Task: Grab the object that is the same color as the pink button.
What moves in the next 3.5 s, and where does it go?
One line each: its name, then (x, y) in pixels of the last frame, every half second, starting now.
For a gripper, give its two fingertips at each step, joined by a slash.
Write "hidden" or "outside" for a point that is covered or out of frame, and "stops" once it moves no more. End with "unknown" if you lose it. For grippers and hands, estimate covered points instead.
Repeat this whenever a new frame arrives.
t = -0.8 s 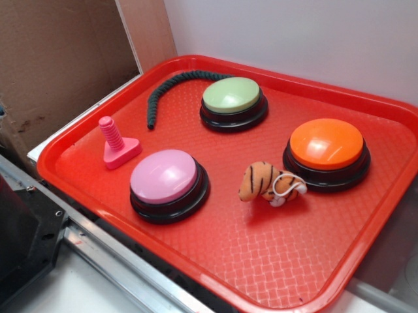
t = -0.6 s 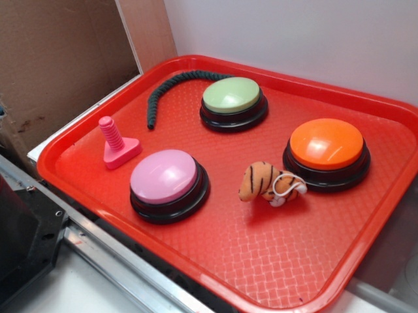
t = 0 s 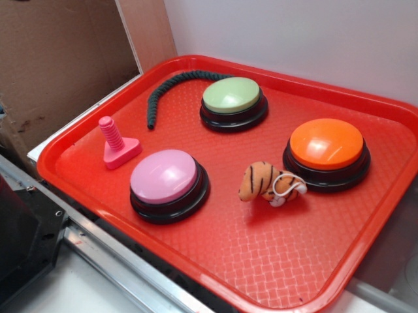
pink toy screw: (119, 144) (119, 144) (119, 144) (119, 144) (119, 144) (119, 144) (111, 148) (96, 110)
robot's right gripper: outside (25, 38)/(60, 49) (50, 79)/(83, 96) (70, 95)/(101, 114) (97, 95)/(125, 117) (99, 120)/(127, 143) (101, 147)/(119, 161) (94, 111)/(109, 122)

